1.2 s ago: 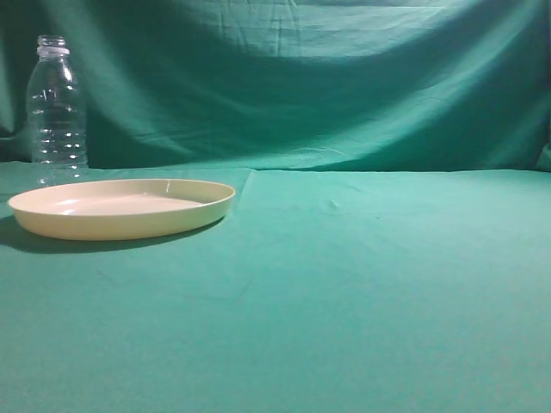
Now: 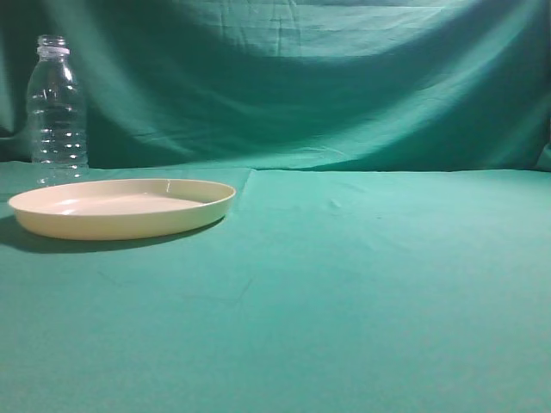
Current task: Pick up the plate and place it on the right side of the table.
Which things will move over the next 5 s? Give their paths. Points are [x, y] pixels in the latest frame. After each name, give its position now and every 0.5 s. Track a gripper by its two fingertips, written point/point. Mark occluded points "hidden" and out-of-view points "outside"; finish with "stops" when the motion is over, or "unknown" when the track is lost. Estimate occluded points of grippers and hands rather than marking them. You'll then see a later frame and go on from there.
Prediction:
cream round plate: [122, 208] [122, 208] [122, 208] [122, 208] [122, 208] [122, 208] [177, 203] [245, 197] [351, 193] [496, 194] [499, 202]
black robot gripper: outside outside outside outside [213, 149]/[264, 155] [203, 190]/[259, 193] [252, 189]/[292, 190] [316, 174]/[336, 174] [418, 167]/[423, 167] [549, 176]/[549, 176] [544, 206]/[549, 206]

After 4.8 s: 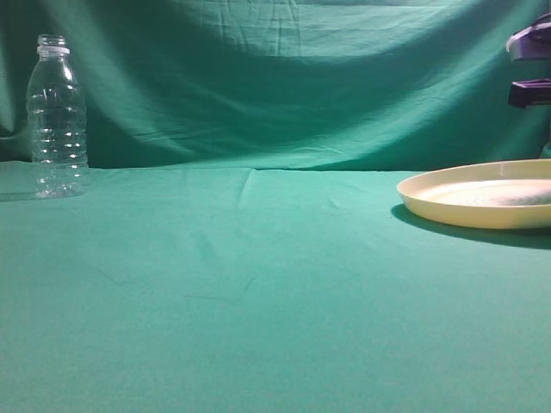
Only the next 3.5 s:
cream round plate: [515, 194] [489, 207] stops

